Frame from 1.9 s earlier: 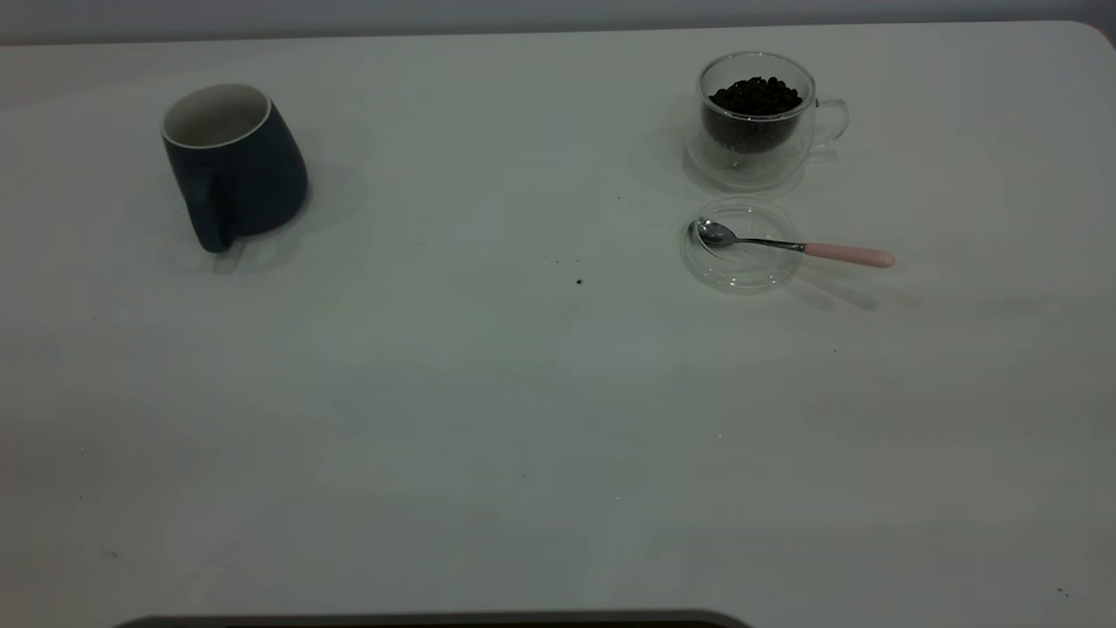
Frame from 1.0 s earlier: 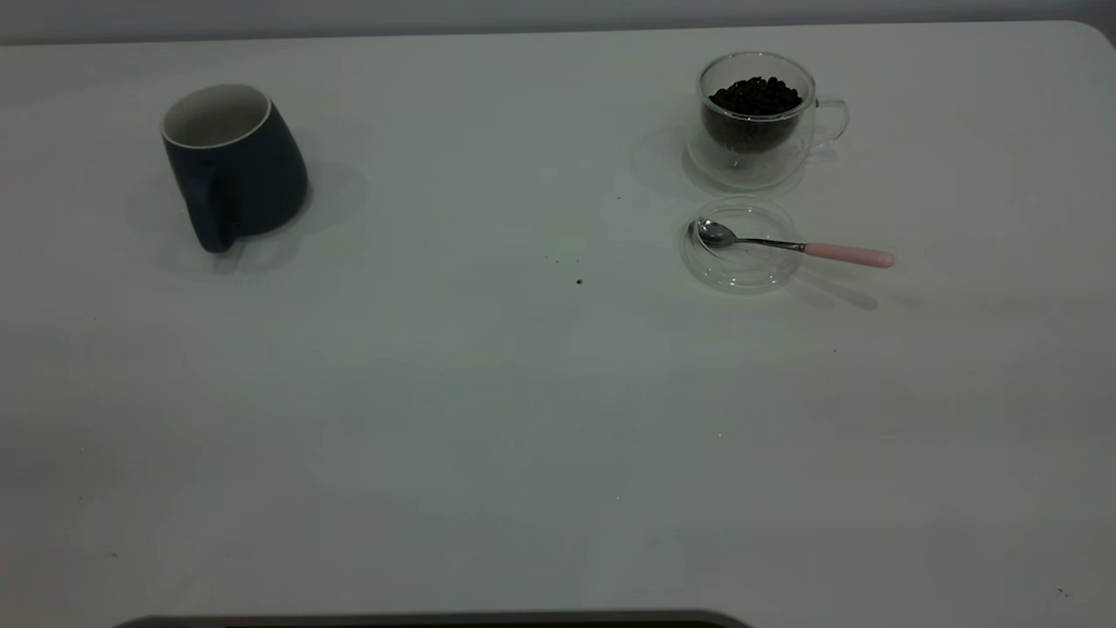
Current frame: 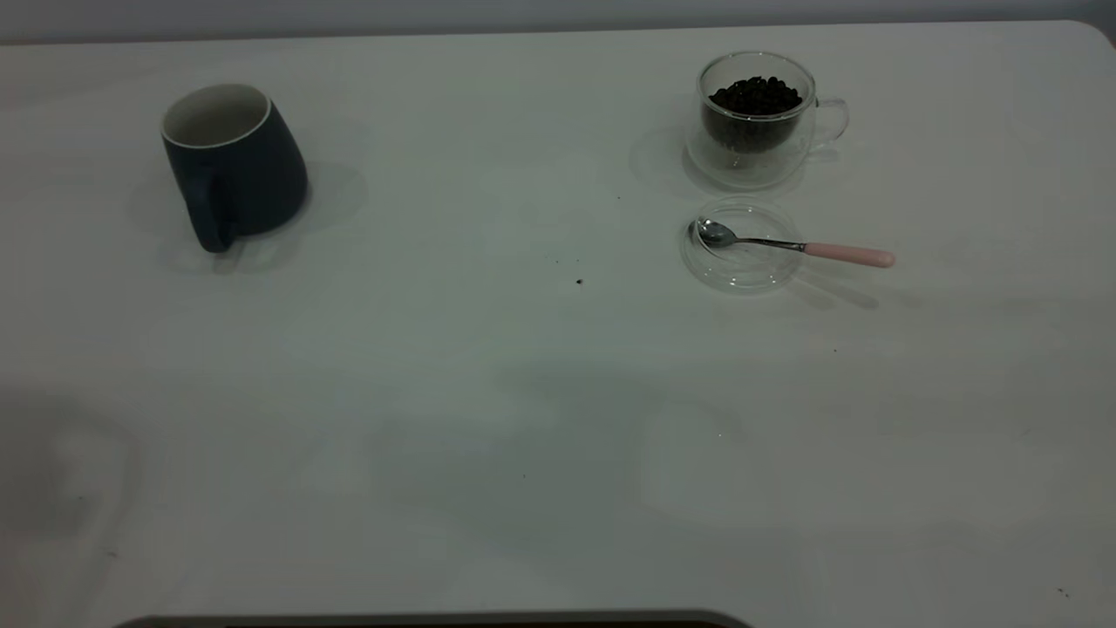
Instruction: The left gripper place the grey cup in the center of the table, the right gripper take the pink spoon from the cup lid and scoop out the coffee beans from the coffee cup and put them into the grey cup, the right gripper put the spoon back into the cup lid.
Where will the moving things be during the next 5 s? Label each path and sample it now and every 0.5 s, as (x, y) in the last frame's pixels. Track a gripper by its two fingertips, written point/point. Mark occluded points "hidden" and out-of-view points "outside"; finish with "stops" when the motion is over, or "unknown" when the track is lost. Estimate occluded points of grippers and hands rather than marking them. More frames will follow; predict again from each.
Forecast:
dark grey mug: (235, 164) (235, 164) (235, 164) (235, 164) (337, 148) (401, 140) (466, 133) (481, 131) stops
robot's left gripper: outside outside (6, 50)/(47, 103) (114, 118)/(137, 173) (259, 131)/(272, 189) (418, 128)/(429, 192) outside/(377, 58) outside outside outside outside

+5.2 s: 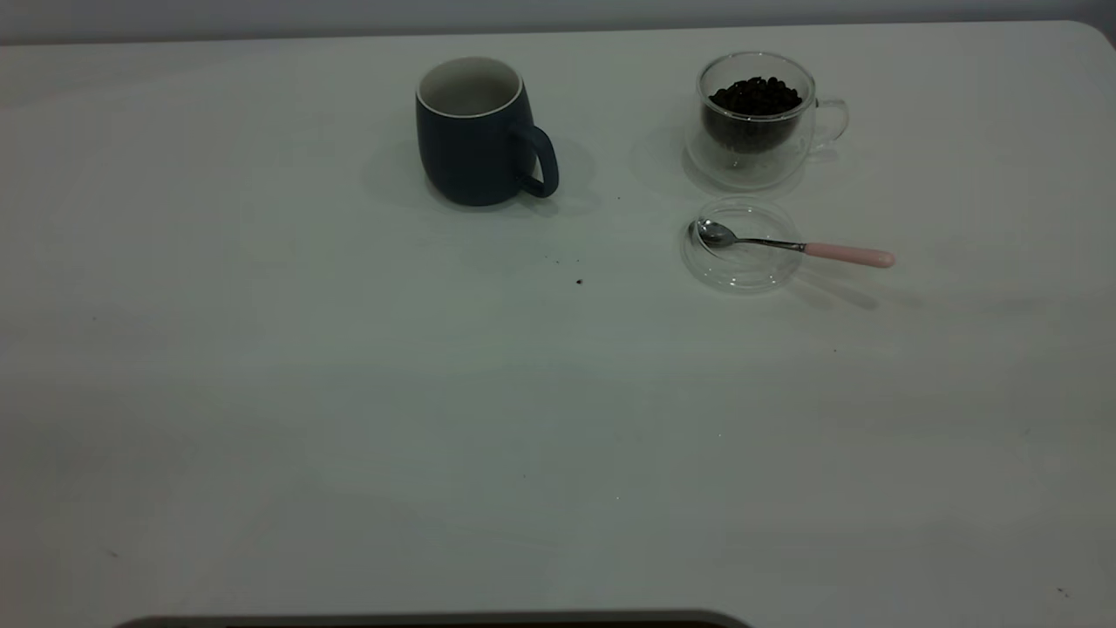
robot's right gripper: outside outside outside outside outside outside (940, 111)/(1010, 180) (891, 247)/(939, 317) (850, 239)/(890, 303) (831, 217)/(867, 279) (830, 170)/(864, 228)

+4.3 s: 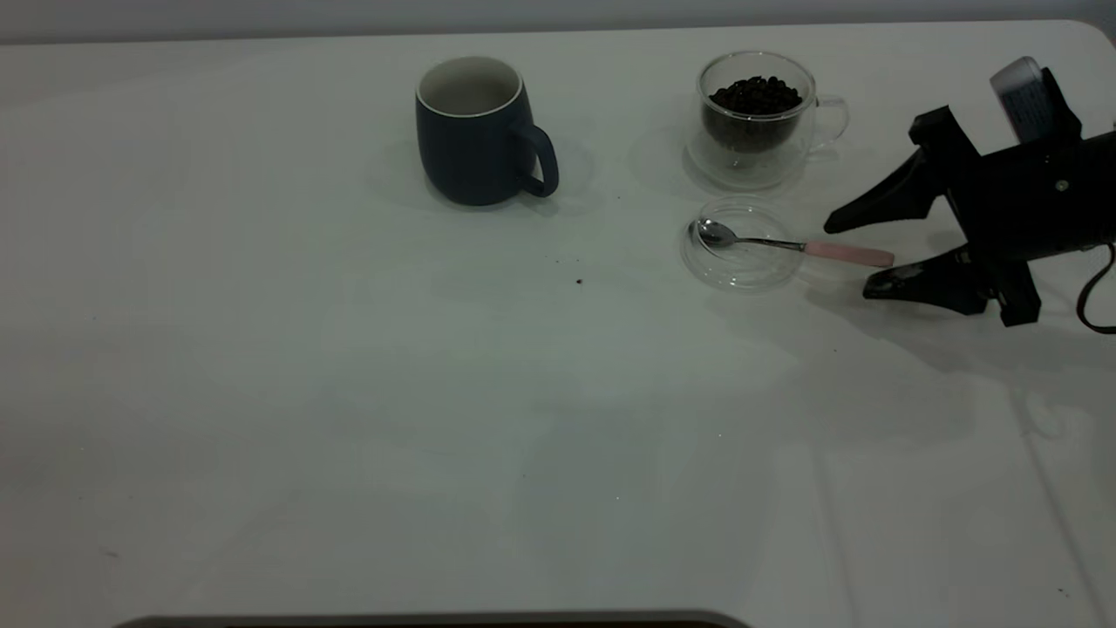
pink-handled spoon: (793, 246) (791, 240) (789, 233) (787, 227) (786, 227) (780, 222) (786, 222) (847, 42) (870, 14) (827, 54) (807, 72)
clear glass lid: (741, 246) (738, 244) (735, 241) (732, 239) (732, 239) (726, 237) stops
robot's right gripper: (834, 224)/(870, 287) (830, 184)/(863, 244) (832, 174)/(868, 225) (838, 193)/(879, 237) (815, 206)/(852, 248) (811, 198)/(841, 233) (843, 213)/(849, 220) (920, 23)/(928, 30) outside (870, 44)/(879, 46) (848, 62)/(856, 66)

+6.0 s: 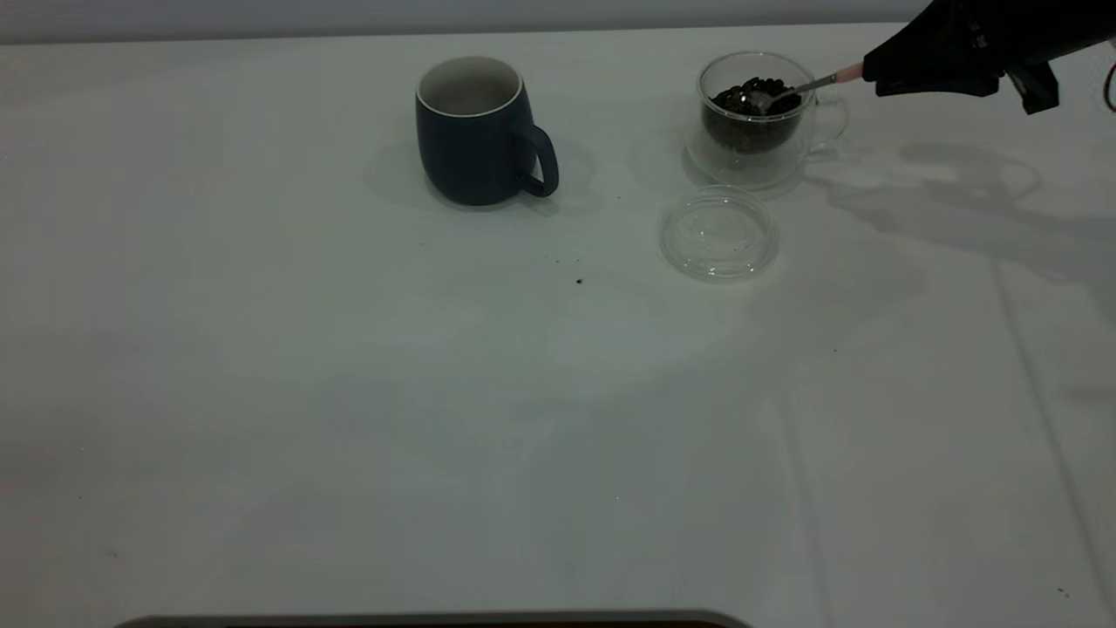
pink-handled spoon: (818, 84) (816, 80) (827, 61) (802, 30) (724, 10) (618, 24) (579, 23) (671, 64) (763, 106) (812, 162) (797, 211)
robot's right gripper: (871, 71)/(878, 80) (869, 82)/(874, 92) (887, 56)/(890, 68) (895, 31)/(896, 44) (780, 11)/(781, 25) (665, 20)/(669, 33) (621, 20)/(628, 30) (618, 28)/(624, 29) (774, 29)/(780, 39) (890, 171)/(896, 183) (844, 212)/(849, 222)

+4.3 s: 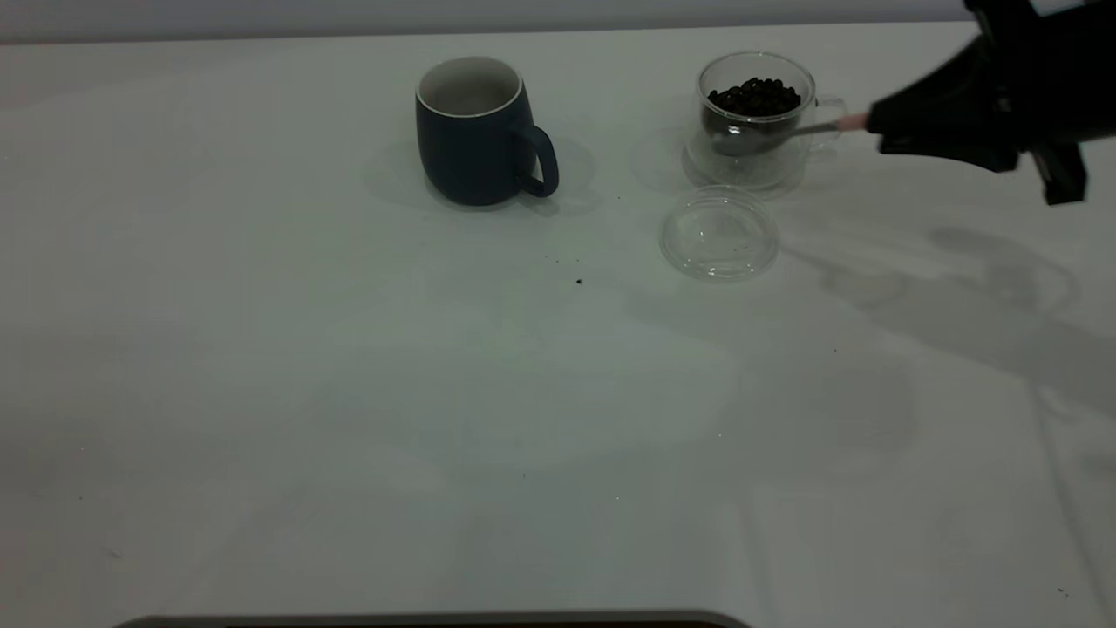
pink-handled spoon: (814, 129) (809, 203) (780, 217) (774, 231) stops
robot's right gripper: (873, 124)/(879, 136) (860, 205)/(864, 216) (824, 217)/(829, 227) (810, 211)/(832, 253) (858, 231)/(900, 280) outside outside outside outside outside outside

